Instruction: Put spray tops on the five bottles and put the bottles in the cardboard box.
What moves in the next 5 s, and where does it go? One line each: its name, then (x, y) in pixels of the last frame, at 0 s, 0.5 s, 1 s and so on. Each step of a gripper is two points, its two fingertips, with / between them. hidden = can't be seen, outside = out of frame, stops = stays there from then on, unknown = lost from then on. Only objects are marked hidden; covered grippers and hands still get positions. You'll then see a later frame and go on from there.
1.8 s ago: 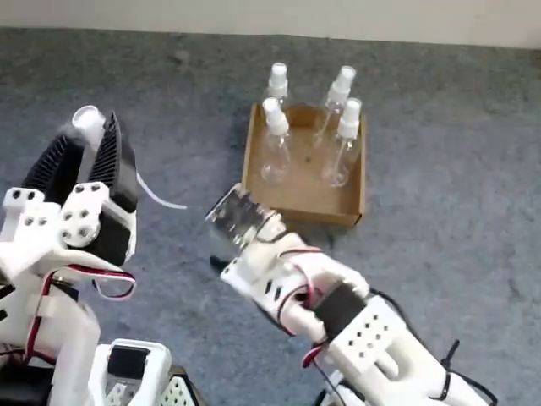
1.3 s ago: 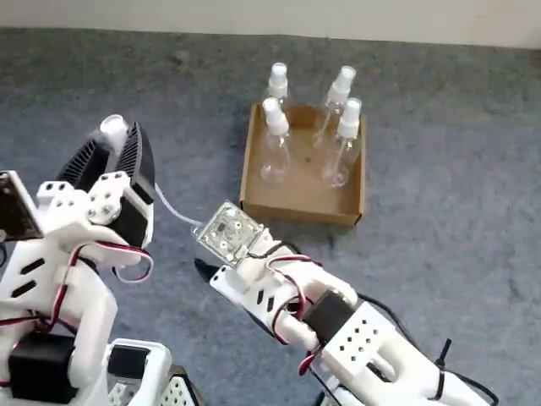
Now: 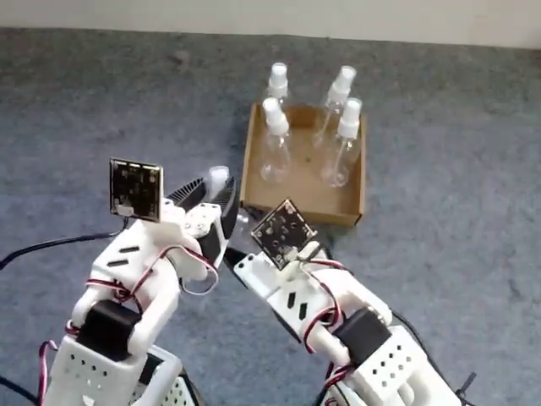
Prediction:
white spray top with dip tube: (222, 188) (222, 191) (222, 192) (224, 188) (226, 185) (226, 186) (236, 162) (241, 121) (215, 109) (233, 106) (246, 140)
clear plastic bottle: (257, 242) (258, 240) (259, 237) (258, 231) (257, 228) (256, 230) (261, 208) (261, 171) (242, 160) (245, 160) (247, 191)
left gripper: (205, 178)/(233, 177) (203, 185)/(232, 183) (194, 186)/(223, 183) (159, 167)/(187, 161) (151, 151)/(178, 146) (173, 156)/(201, 153) (180, 178)/(211, 180) (188, 194)/(224, 202) (200, 203)/(243, 217) (197, 210)/(250, 219) (211, 207)/(253, 222)
right gripper: (221, 248)/(251, 211) (222, 245)/(250, 207) (224, 241)/(250, 204) (226, 234)/(256, 203) (226, 231)/(258, 204) (224, 233)/(255, 205) (232, 210)/(266, 185) (235, 171)/(273, 150) (212, 158)/(251, 137) (219, 152)/(260, 130) (221, 174)/(264, 151)

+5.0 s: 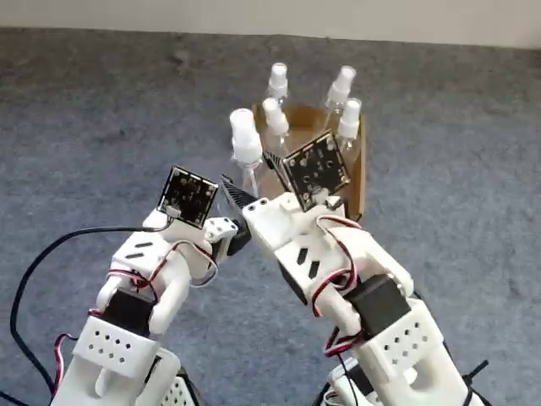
white spray top with dip tube: (246, 140) (283, 130) (276, 121) (272, 126) (273, 133) (270, 138) (268, 142) (269, 143) (273, 139) (275, 145) (274, 147)
clear plastic bottle: (247, 191) (287, 174) (280, 162) (279, 164) (278, 170) (274, 174) (273, 176) (274, 177) (276, 174) (276, 178) (275, 179)
clear bottle with white spray top: (275, 142) (275, 142) (275, 138) (276, 127) (280, 132) (280, 136) stops
left gripper: (211, 207)/(253, 222) (181, 188)/(216, 190) (152, 177)/(181, 176) stops
right gripper: (221, 174)/(264, 151) (265, 162)/(303, 152) (258, 151)/(295, 143) (256, 155)/(292, 145) (256, 160)/(292, 151) (253, 165)/(290, 155) (252, 169)/(288, 158) (253, 170)/(289, 160) (255, 166)/(292, 156) (256, 170)/(292, 160) (255, 172)/(292, 162)

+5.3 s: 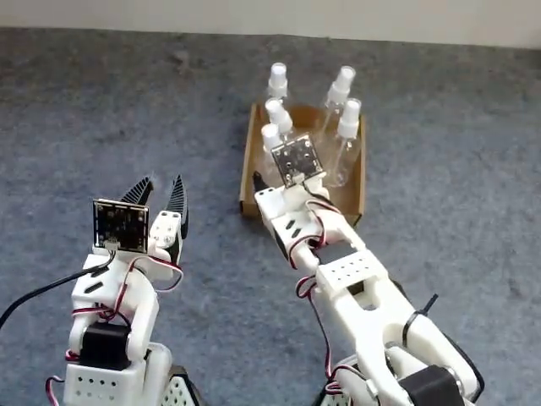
left gripper: (150, 177)/(179, 174) (150, 177)/(179, 174) (150, 177)/(179, 174) (150, 177)/(179, 174) (148, 177)/(178, 175) (131, 183)/(160, 180) (85, 217)/(101, 210) (114, 267)/(127, 262) (121, 282)/(134, 278) stops
right gripper: (254, 172)/(291, 162) (251, 179)/(289, 167) (251, 183)/(292, 169) (252, 184)/(295, 169) (273, 182)/(308, 175) (302, 216)/(320, 212) (315, 264)/(328, 260) (345, 288)/(357, 286) stops

